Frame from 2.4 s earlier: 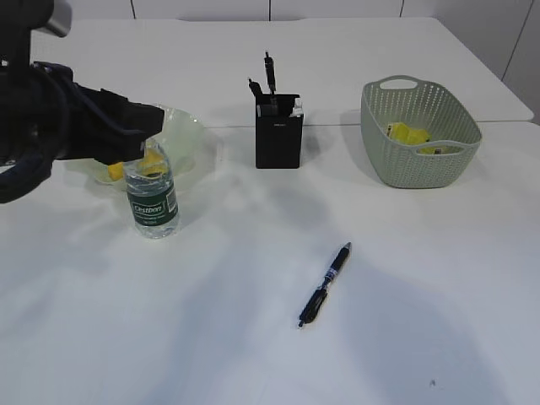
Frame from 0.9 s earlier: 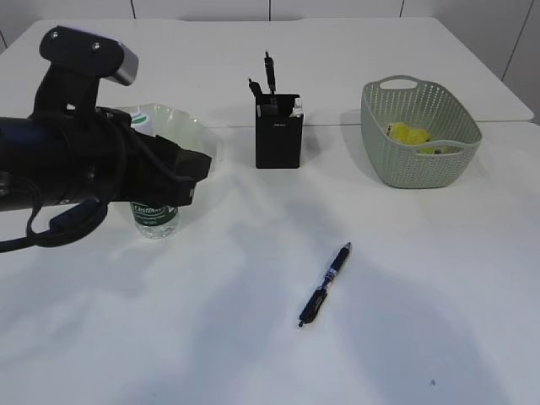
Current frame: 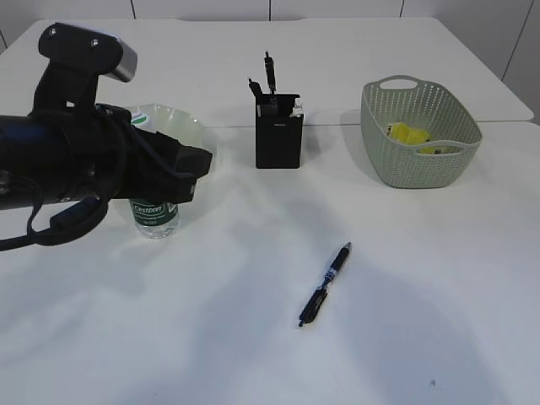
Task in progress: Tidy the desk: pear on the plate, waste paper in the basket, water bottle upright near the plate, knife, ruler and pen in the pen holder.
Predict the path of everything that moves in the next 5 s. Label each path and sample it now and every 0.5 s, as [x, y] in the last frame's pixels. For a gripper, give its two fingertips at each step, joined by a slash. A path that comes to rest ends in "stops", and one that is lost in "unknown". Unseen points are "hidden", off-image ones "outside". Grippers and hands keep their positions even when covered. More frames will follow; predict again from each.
robot's right gripper: outside outside outside outside [354, 18]/[370, 15] [365, 44]/[381, 42] [372, 59]/[388, 57] [372, 63]/[387, 58] [367, 64]/[381, 60] [365, 63]/[381, 61] [375, 125]/[391, 122]

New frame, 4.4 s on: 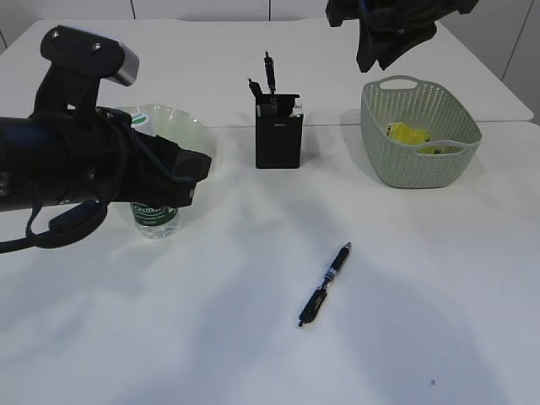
robot's left gripper: [178, 155]/[205, 166] [178, 158]/[204, 168] [157, 150]/[184, 160] [130, 135]/[157, 143] [130, 134]/[157, 144] [130, 135]/[156, 145] [129, 136]/[156, 146] [129, 140]/[155, 151] stops
robot's right gripper: [365, 63]/[382, 61] [372, 110]/[388, 107] [370, 145]/[385, 140] [387, 179]/[402, 174] [380, 181]/[391, 174] [381, 207]/[395, 203] [395, 208]/[407, 201] [399, 209]/[406, 199] [393, 210]/[399, 200] [394, 219]/[409, 188] [394, 221]/[410, 187]

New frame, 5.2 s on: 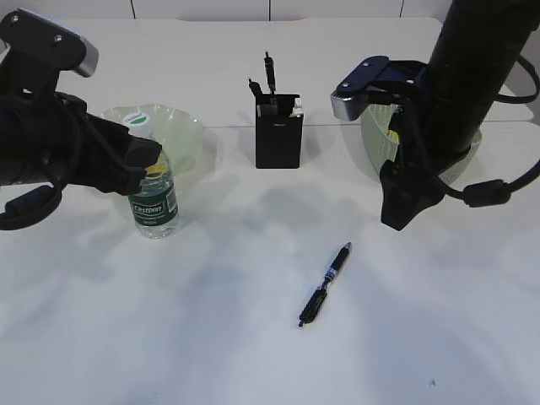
robot's right gripper: [394, 221]/[410, 187] [395, 227]/[381, 186] [394, 227]/[380, 186] [368, 217]/[402, 196] [357, 215]/[395, 200] [355, 214]/[395, 201] [354, 213]/[396, 202] [353, 212]/[396, 203] [351, 209]/[399, 206] [351, 206]/[404, 210] [340, 230]/[392, 238]

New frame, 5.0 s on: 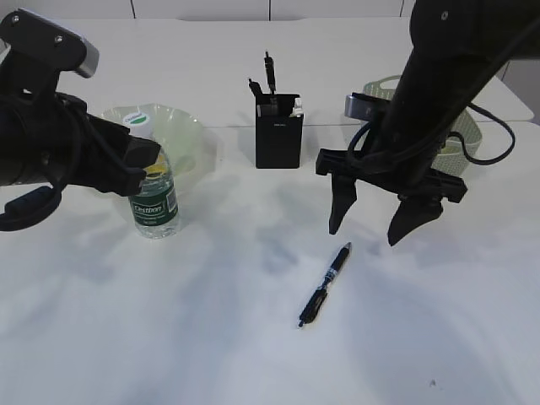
robot's right gripper: [337, 228]/[388, 237] [320, 201]/[365, 218] [321, 226]/[353, 239] [319, 237]/[351, 251] [323, 242]/[354, 256] [323, 247]/[353, 260] [322, 252]/[352, 265] [321, 254]/[352, 268] [323, 254]/[353, 267] [322, 254]/[352, 267] [323, 258]/[353, 271]

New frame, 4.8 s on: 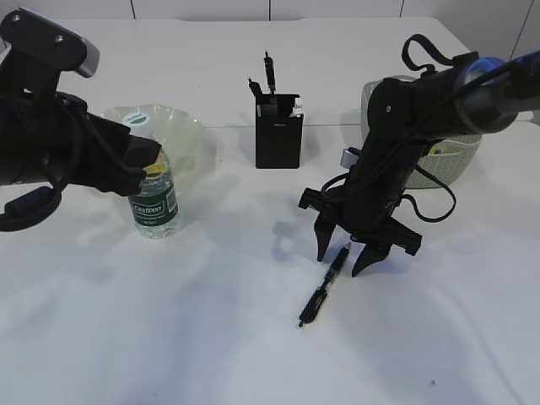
black ballpoint pen: [325, 284] [327, 285] [328, 287] [330, 288] [339, 293] [339, 293] [342, 292] [340, 276] [342, 269] [338, 261] [319, 235]
robot's right gripper: [323, 257]/[354, 271] [323, 258]/[353, 271] [333, 265]/[359, 275] [338, 268]/[356, 275] [344, 271]/[351, 274] [344, 271]/[351, 274] [348, 270]/[356, 272] [347, 260]/[354, 262] [347, 250]/[355, 252] [343, 239]/[350, 240] [328, 211]/[336, 213]

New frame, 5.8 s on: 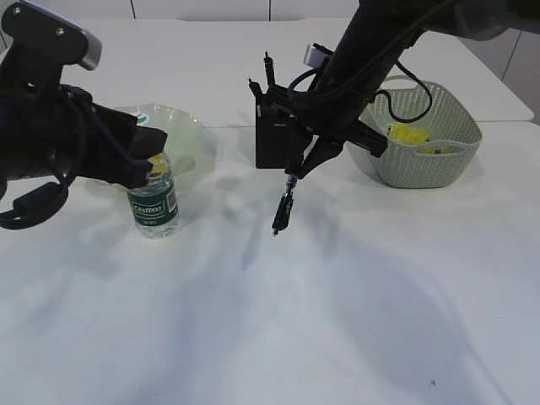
black ballpoint pen: [288, 192] [278, 182] [269, 171] [259, 161] [250, 158] [245, 155] [243, 154] [239, 152] stops
robot's left gripper: [138, 129]/[161, 141] [144, 143]/[166, 155] [151, 143]/[172, 157] [159, 158]/[179, 173] [167, 169]/[186, 184] [166, 169]/[184, 185] [134, 165]/[157, 182] [128, 175]/[155, 192] [147, 193]/[173, 212] [117, 168]/[147, 188] [92, 170]/[123, 188]
robot's right gripper: [292, 168]/[300, 172] [283, 148]/[291, 152] [276, 143]/[283, 147] [265, 140]/[272, 144] [256, 137]/[263, 142] [251, 134]/[257, 139] [247, 133]/[254, 138] [244, 131]/[251, 136] stops

